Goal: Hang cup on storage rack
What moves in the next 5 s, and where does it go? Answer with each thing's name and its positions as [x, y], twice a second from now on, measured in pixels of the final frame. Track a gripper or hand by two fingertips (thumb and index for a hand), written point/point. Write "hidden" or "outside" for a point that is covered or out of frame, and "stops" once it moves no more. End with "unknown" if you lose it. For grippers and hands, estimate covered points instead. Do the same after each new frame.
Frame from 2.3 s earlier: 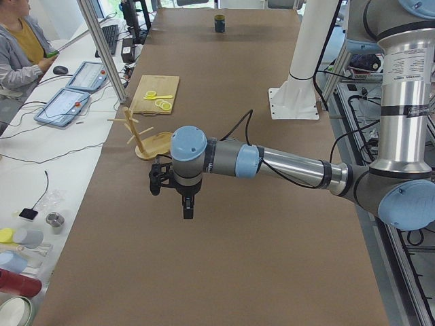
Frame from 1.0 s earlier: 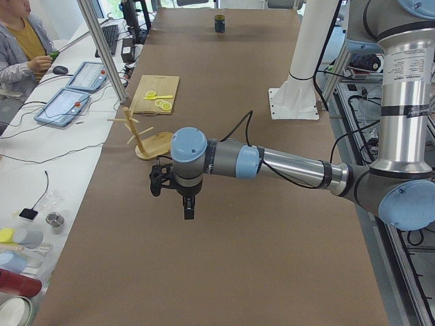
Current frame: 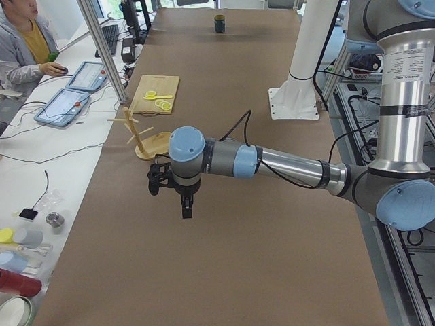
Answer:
dark teal cup with yellow interior: [220, 24] [220, 24] [220, 24] [220, 24] [220, 24] [220, 24] [219, 24] [219, 24] [218, 24] [215, 23] [211, 24]
hand on the left: [61, 69]/[67, 69] [61, 69]/[67, 69] [61, 69]/[67, 69] [57, 66]/[63, 66] [55, 63]/[59, 64] [55, 64]/[60, 65] [55, 63]/[60, 65] [54, 61]/[59, 65] [53, 60]/[58, 64] [51, 59]/[55, 64] [48, 59]/[51, 63]
robot's left gripper: [187, 214]/[187, 189] [187, 214]/[187, 190] [185, 213]/[186, 189] [185, 214]/[186, 189] [184, 213]/[185, 188] [182, 211]/[184, 186] [182, 210]/[184, 186] [182, 210]/[184, 185] [182, 209]/[184, 184] [181, 207]/[184, 182] [181, 204]/[184, 180]
robot's right gripper: [215, 3]/outside [215, 3]/outside [216, 3]/outside [219, 8]/[221, 3] [219, 14]/[220, 9] [217, 18]/[219, 14] [218, 19]/[220, 15] [220, 21]/[221, 18] [220, 20]/[220, 20] [216, 18]/[216, 18] [211, 21]/[211, 21]

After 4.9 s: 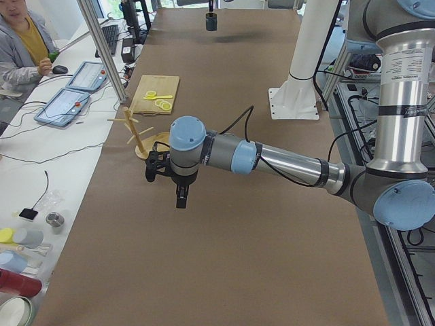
dark teal cup with yellow interior: [211, 22] [207, 38] [208, 60] [213, 74] [217, 83] [221, 92] [222, 96] stops
hand on the left: [48, 59]/[52, 63] [46, 59]/[50, 64] [45, 61]/[48, 66] [43, 66]/[47, 69] [42, 72]/[46, 73] [40, 77]/[45, 77] stops
robot's left gripper: [181, 204]/[184, 180] [180, 204]/[183, 179] [181, 203]/[183, 179] [181, 202]/[184, 178] [181, 202]/[184, 178] [181, 203]/[184, 178] [181, 203]/[184, 178] [182, 200]/[184, 175] [177, 178]/[184, 155] [174, 153]/[185, 135] [175, 133]/[190, 120]
robot's right gripper: [211, 20]/[211, 19] [206, 32]/[206, 32] [206, 56]/[206, 56] [214, 72]/[214, 72] [219, 82]/[219, 82] [221, 88]/[221, 88] [221, 91]/[221, 90] [220, 91]/[218, 86] [212, 72]/[211, 67] [207, 55]/[207, 50] [206, 46]/[205, 41]

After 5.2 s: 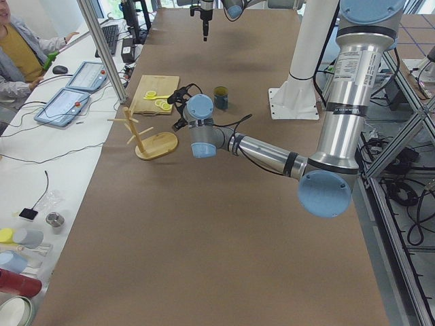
hand on the left: [38, 79]/[43, 78] [41, 60]/[45, 64] [48, 52]/[53, 57] [50, 52]/[56, 55] [47, 50]/[53, 54] [44, 50]/[49, 54] [43, 52]/[48, 56] [43, 54]/[48, 57] [43, 54]/[48, 58] [39, 51]/[43, 53] [19, 36]/[19, 33]
robot's left gripper: [179, 126]/[194, 114] [191, 113]/[207, 105] [205, 109]/[219, 101] [210, 108]/[224, 100] [222, 108]/[236, 101] [225, 106]/[238, 99] [224, 103]/[236, 96] [223, 104]/[235, 98] stops
robot's right gripper: [206, 42]/[205, 36] [206, 31]/[206, 26] [206, 28]/[206, 23] [206, 30]/[205, 24] [205, 30]/[205, 24] [205, 25]/[203, 19] stops

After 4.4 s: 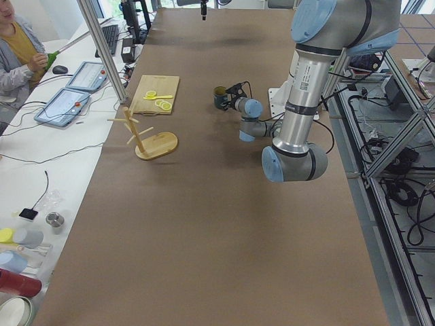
dark teal cup with yellow interior: [221, 98] [221, 97] [221, 96] [220, 91] [219, 85] [210, 83] [192, 84] [177, 85] [170, 86] [162, 88] [158, 86]
hand on the left: [43, 54]/[48, 58] [24, 40]/[25, 38] [4, 26]/[2, 19] outside outside outside outside [50, 63]/[55, 66] [51, 64]/[57, 67] stops
robot's left gripper: [223, 103]/[234, 98] [224, 102]/[233, 98] [228, 99]/[230, 97] [229, 95]/[232, 93] [230, 88]/[233, 85] [219, 84]/[222, 81] [201, 83]/[202, 80] [183, 87]/[183, 83] [171, 91]/[170, 87] [169, 88]/[167, 84] [165, 86]/[162, 83]

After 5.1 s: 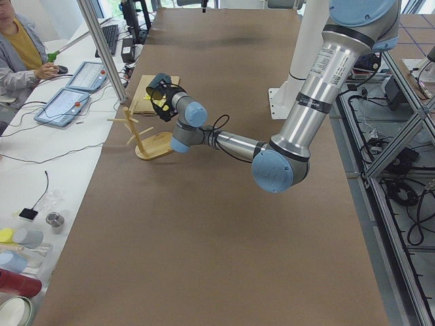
dark teal cup with yellow interior: [158, 86] [151, 86] [145, 87] [140, 88] [139, 93] [137, 98] [137, 100] [138, 102] [138, 104] [138, 106] [137, 107]
robot's left gripper: [164, 86]/[161, 83] [154, 86]/[151, 84] [148, 87]/[145, 85] [145, 92]/[142, 90] [144, 97]/[141, 95] [143, 102]/[140, 101] [143, 106]/[140, 104] [143, 107]/[140, 105] [143, 107]/[140, 106] stops

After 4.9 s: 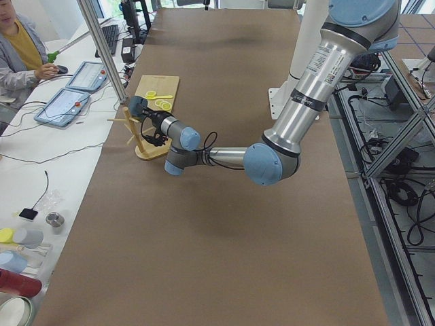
hand on the left: [53, 65]/[58, 68] [32, 77]/[37, 82] [12, 89]/[16, 96] outside outside outside outside outside [41, 85]/[48, 86] stops
robot's left gripper: [146, 109]/[138, 105] [153, 111]/[141, 105] [158, 109]/[147, 98] [158, 117]/[154, 101] [157, 129]/[161, 110] [149, 143]/[158, 124] [136, 157]/[145, 137] [130, 167]/[138, 145] [140, 183]/[148, 161] [156, 203]/[165, 181] [169, 212]/[175, 189]

